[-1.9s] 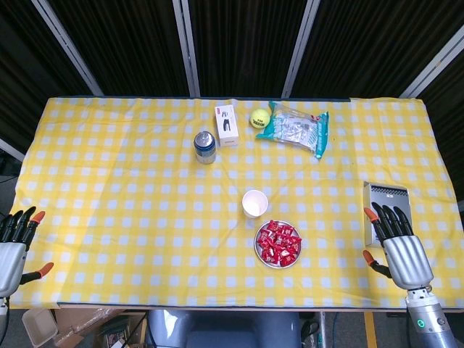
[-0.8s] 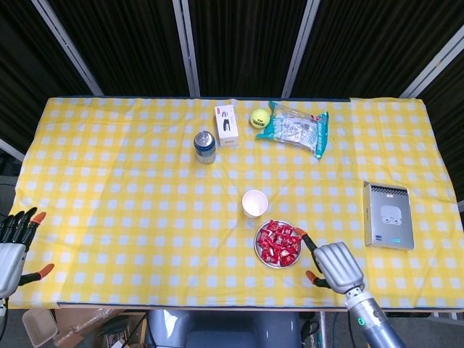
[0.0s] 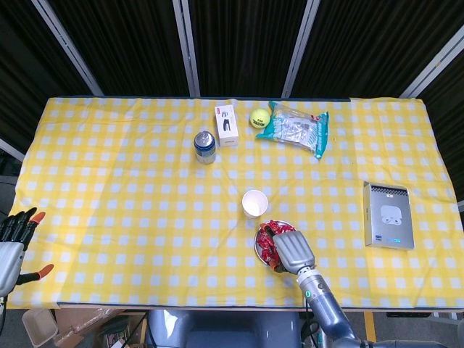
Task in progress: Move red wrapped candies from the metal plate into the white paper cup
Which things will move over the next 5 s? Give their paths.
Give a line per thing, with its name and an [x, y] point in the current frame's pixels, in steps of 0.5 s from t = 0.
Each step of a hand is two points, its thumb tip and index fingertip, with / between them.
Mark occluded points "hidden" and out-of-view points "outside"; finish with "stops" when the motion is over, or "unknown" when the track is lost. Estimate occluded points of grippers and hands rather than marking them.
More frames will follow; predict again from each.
red wrapped candy: [274, 228] [274, 228] [278, 246] [273, 244] [270, 231] [259, 210] [255, 203] [252, 207] stops
right robot hand: [271, 262]/[261, 225] [273, 260]/[269, 231] [276, 256]/[273, 242] [266, 249]/[269, 244] [263, 234]/[265, 231] [252, 214]/[254, 211] [249, 206]/[251, 204] [248, 209]/[245, 196] [246, 210]/[242, 194] [264, 236]/[254, 211] [280, 260]/[270, 223]

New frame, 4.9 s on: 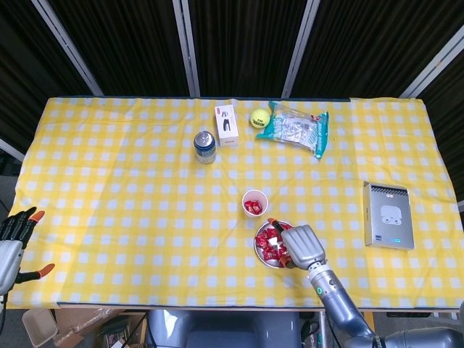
red wrapped candy: [282, 246] [282, 247] [280, 245] [275, 241] [268, 226] [257, 208] stops
right robot hand: [280, 260]/[268, 220] [282, 261]/[276, 233] [276, 253]/[274, 238] [269, 244]/[270, 240] [262, 227]/[264, 224] [250, 208]/[253, 206] [248, 204]/[249, 194] [252, 208]/[249, 191] [260, 220]/[255, 198] [276, 254]/[269, 227] [281, 263]/[272, 236]

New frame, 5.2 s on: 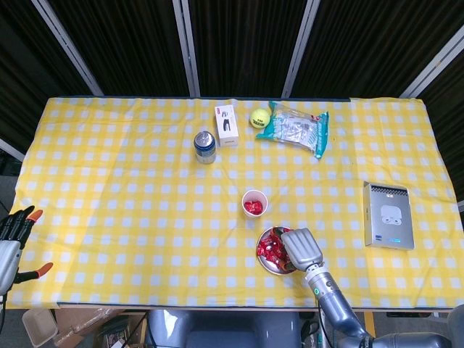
red wrapped candy: [275, 256] [278, 251] [276, 245] [273, 234] [262, 214] [252, 202] [254, 200] [253, 204] stops
right robot hand: [281, 262]/[273, 236] [281, 257]/[279, 243] [277, 248]/[278, 242] [271, 236]/[274, 231] [261, 219]/[262, 213] [250, 206]/[252, 201] [253, 204]/[254, 197] [259, 208]/[258, 197] [262, 216]/[259, 201] [280, 249]/[273, 223] [274, 258]/[269, 231]

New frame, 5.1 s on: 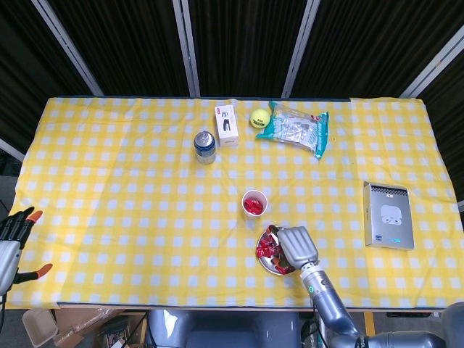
red wrapped candy: [262, 252] [265, 252] [269, 248] [272, 235] [266, 213] [258, 204] [255, 202] stops
red wrapped candy: [273, 250] [269, 254] [266, 259] stops
right robot hand: [272, 260]/[268, 233] [272, 259]/[268, 238] [271, 253]/[269, 244] [271, 239]/[270, 233] [265, 219]/[265, 211] [258, 210]/[258, 201] [253, 211]/[252, 197] [249, 215]/[245, 194] [264, 236]/[258, 213] [285, 254]/[280, 231] [294, 260]/[287, 237]

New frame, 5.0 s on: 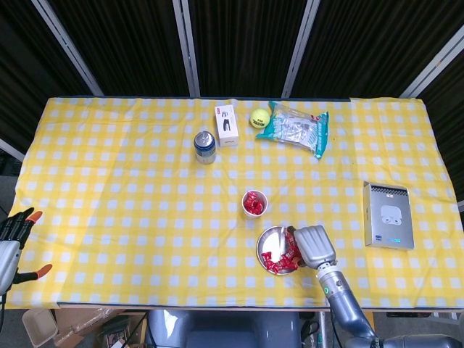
red wrapped candy: [285, 265] [286, 262] [285, 258] [284, 257] [281, 253] [275, 241] [268, 220] [260, 199] [260, 199] [272, 209] [263, 201]
right robot hand: [294, 260]/[287, 237] [293, 263]/[288, 245] [289, 264]/[284, 248] [284, 265]/[281, 249] [282, 260]/[280, 246] [276, 246]/[274, 236] [269, 226]/[268, 214] [260, 204]/[260, 193] [260, 205]/[260, 193] [274, 215]/[273, 204] [264, 206]/[264, 196]

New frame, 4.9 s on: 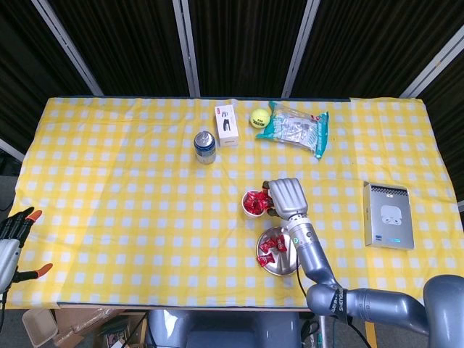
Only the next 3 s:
red wrapped candy: [264, 201] [259, 203] [257, 205] stops
left robot hand: [52, 264]/[41, 211] [51, 264]/[41, 211] [52, 264]/[41, 211] [52, 264]/[41, 211] [52, 264]/[41, 211] [51, 262]/[39, 210] [35, 262]/[19, 210]
right robot hand: [265, 206]/[265, 196] [260, 208]/[260, 198] [258, 210]/[256, 197] [259, 207]/[256, 192] [262, 205]/[260, 187] [288, 211]/[286, 186] [353, 246]/[355, 196]

